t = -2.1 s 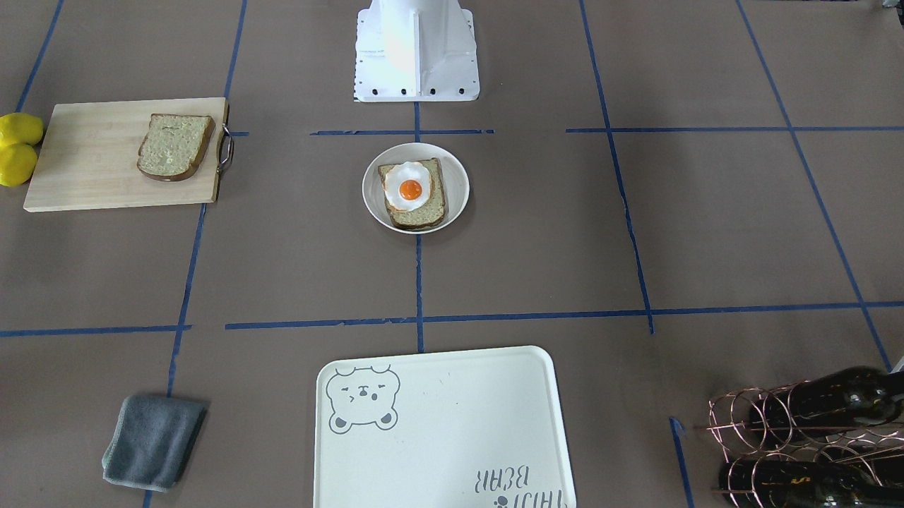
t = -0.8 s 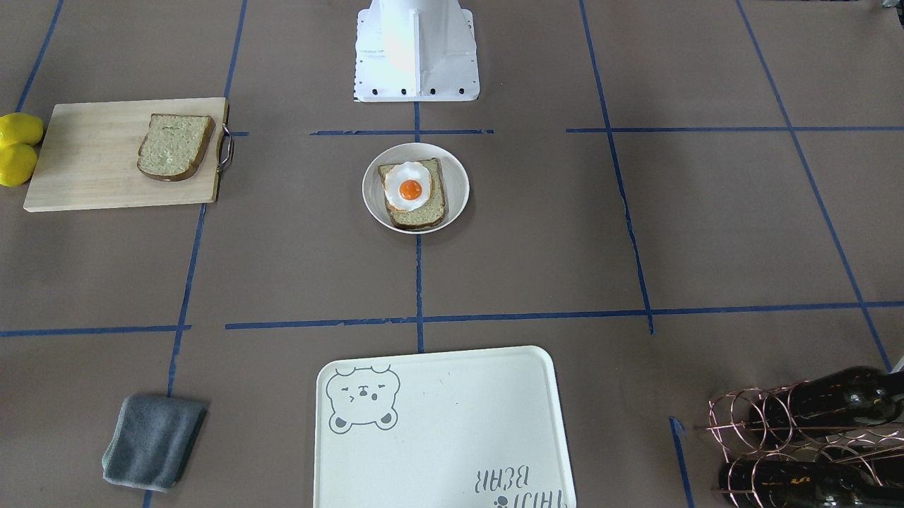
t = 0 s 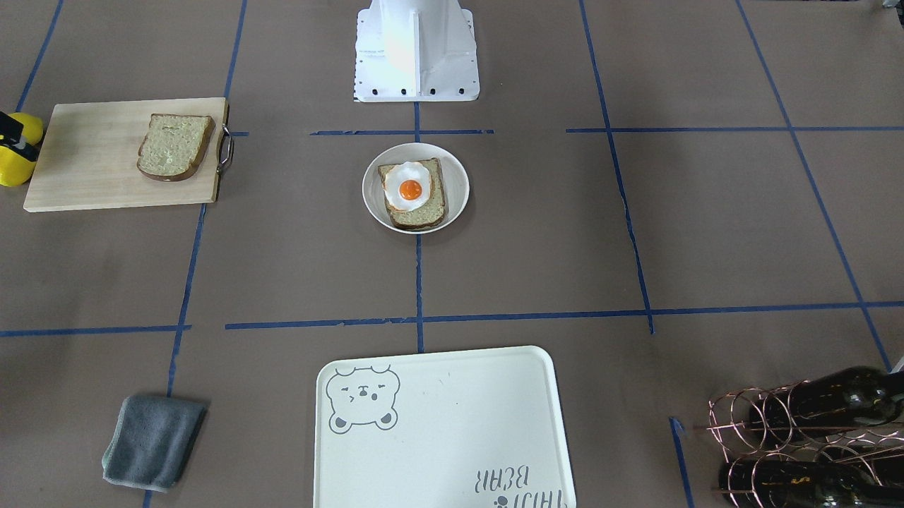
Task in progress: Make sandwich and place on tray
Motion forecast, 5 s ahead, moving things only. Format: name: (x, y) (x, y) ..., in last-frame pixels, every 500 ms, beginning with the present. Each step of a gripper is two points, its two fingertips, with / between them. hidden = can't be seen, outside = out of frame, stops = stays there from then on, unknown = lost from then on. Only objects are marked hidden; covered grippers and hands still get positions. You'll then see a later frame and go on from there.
plain bread slice: (175, 147) (175, 147) (175, 147) (175, 147) (175, 147) (177, 146) (210, 139) (243, 132) (317, 138) (401, 154) (409, 169)
robot's right gripper: (36, 156)/outside (111, 150)/(68, 157) (154, 148)/(112, 155) (165, 143)/(124, 149) (164, 145)/(132, 149) (151, 148)/(148, 148) (153, 142)/(150, 143) (191, 128)/(189, 129) (295, 142)/(293, 143) (382, 158)/(380, 159) (391, 176)/(389, 177)

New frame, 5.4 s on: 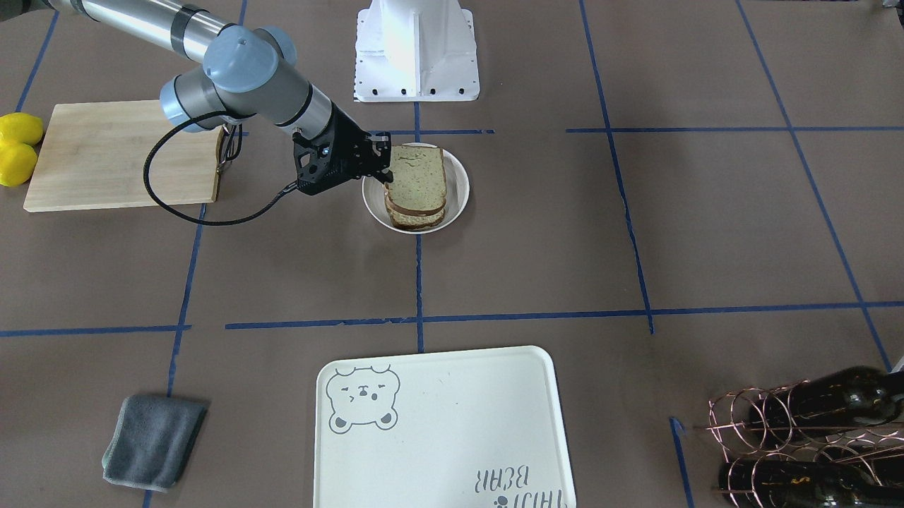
robot's left gripper: outside outside outside outside (883, 164)/(842, 140) (742, 180)/(703, 164) (577, 174)/(541, 169) (511, 180)/(477, 182) (487, 182)/(461, 184) (474, 181)/(450, 182) (469, 183)/(451, 183)
robot's right gripper: (391, 183)/(388, 184) (390, 184)/(388, 185) (393, 182)/(385, 185) (403, 176)/(366, 190) (333, 184)/(291, 196) (198, 207)/(156, 212) (117, 200)/(71, 208) (107, 198)/(61, 206) stops

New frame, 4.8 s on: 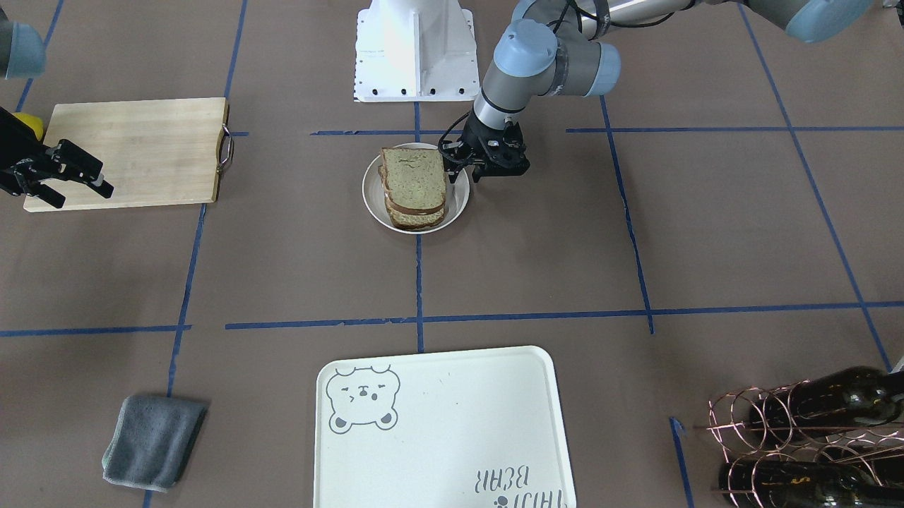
plain bread slice: (415, 179) (412, 178) (408, 178) (399, 182) (398, 264) (398, 345) (417, 391) (433, 430) (427, 428) stops
white round plate: (415, 188) (412, 187) (409, 187) (401, 190) (404, 273) (408, 356) (428, 402) (444, 441) (439, 440) stops
bread slice with egg: (414, 193) (411, 193) (408, 192) (400, 197) (403, 282) (406, 366) (426, 412) (443, 451) (437, 450) stops
robot's left gripper: (471, 182)/(449, 182) (464, 183)/(455, 183) (455, 181)/(454, 181) (449, 183)/(447, 183) (453, 227)/(451, 228) (460, 326)/(458, 327) (487, 388)/(485, 389) (492, 403)/(490, 405) (483, 399)/(481, 400) (480, 393)/(474, 397) (524, 348)/(517, 351)

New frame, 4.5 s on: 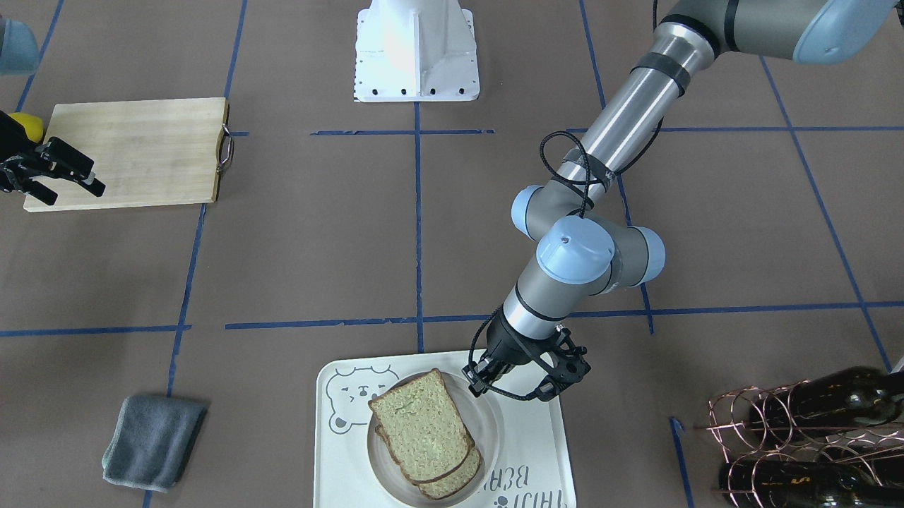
robot's left gripper: (480, 392)/(474, 396) (529, 343)/(521, 345) (654, 261)/(637, 259) (850, 221)/(795, 207) outside outside outside outside stops
robot's right gripper: (101, 193)/(56, 200) (95, 196)/(49, 202) (59, 191)/(14, 193) (24, 178)/outside outside outside outside outside outside outside outside

